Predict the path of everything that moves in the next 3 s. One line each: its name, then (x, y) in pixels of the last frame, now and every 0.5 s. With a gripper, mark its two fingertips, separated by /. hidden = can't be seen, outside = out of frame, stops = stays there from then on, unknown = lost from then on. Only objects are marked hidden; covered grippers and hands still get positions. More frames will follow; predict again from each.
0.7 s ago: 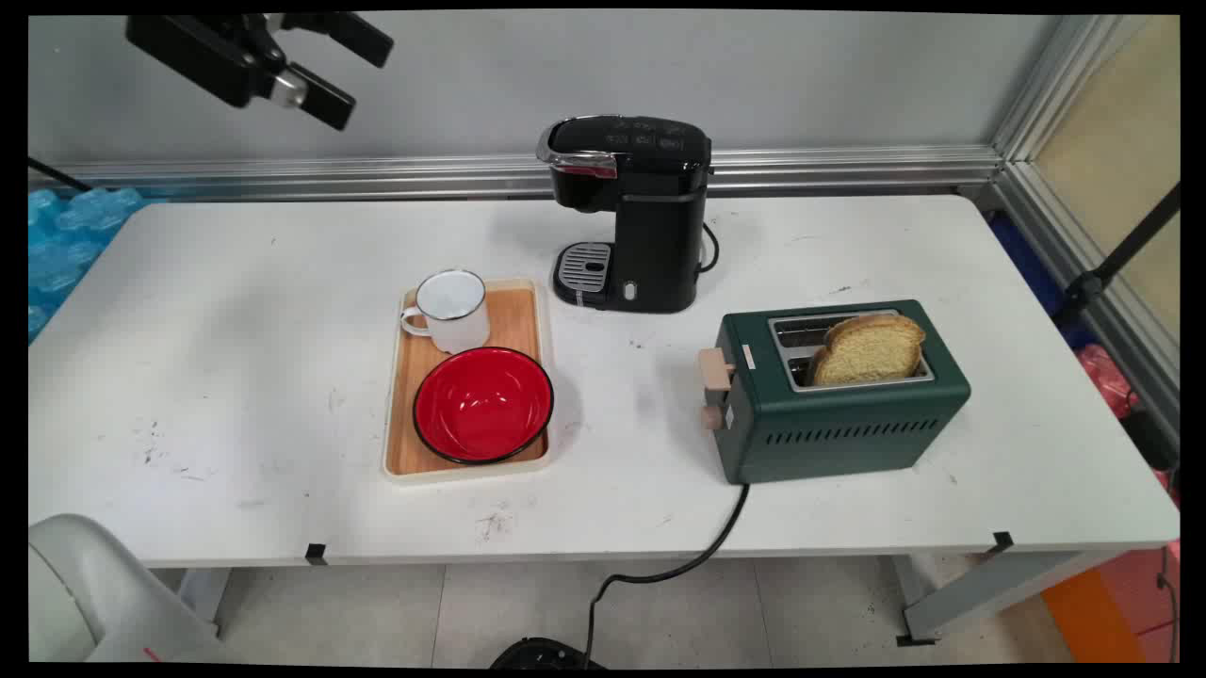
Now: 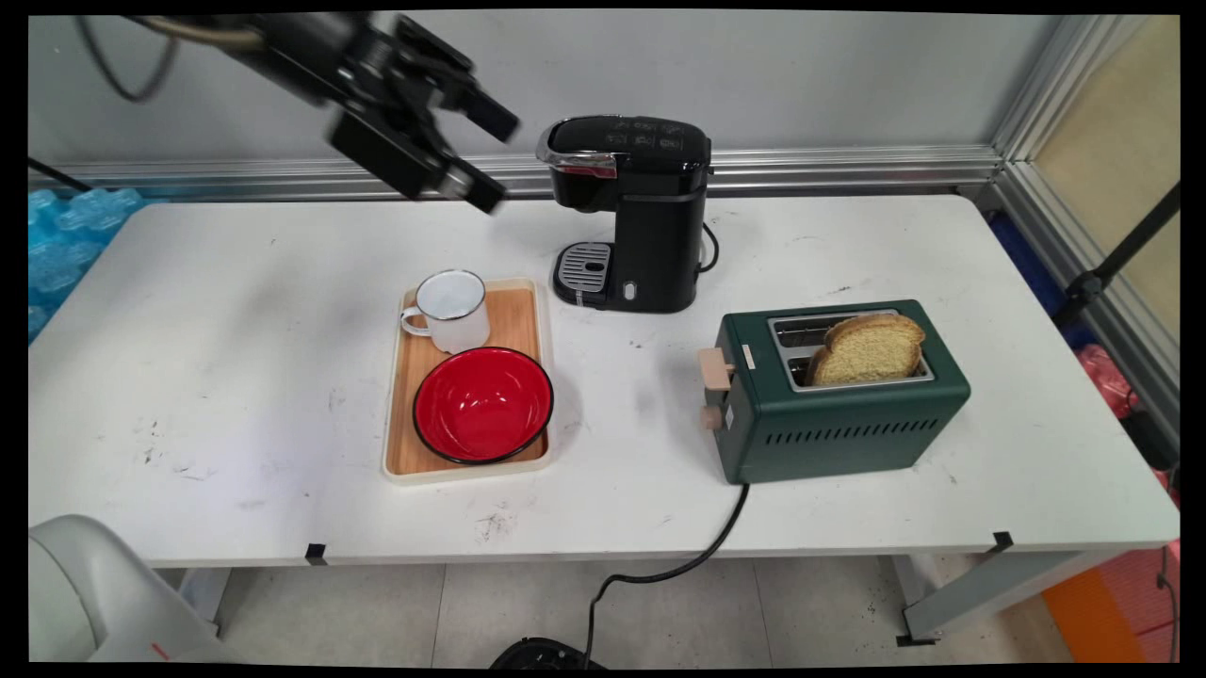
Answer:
black robot gripper: (497, 200)/(513, 130) (603, 258)/(610, 194) (651, 286)/(666, 263) (674, 311)/(689, 313) (692, 335)/(704, 338) (709, 356)/(719, 360) (705, 371)/(717, 375)

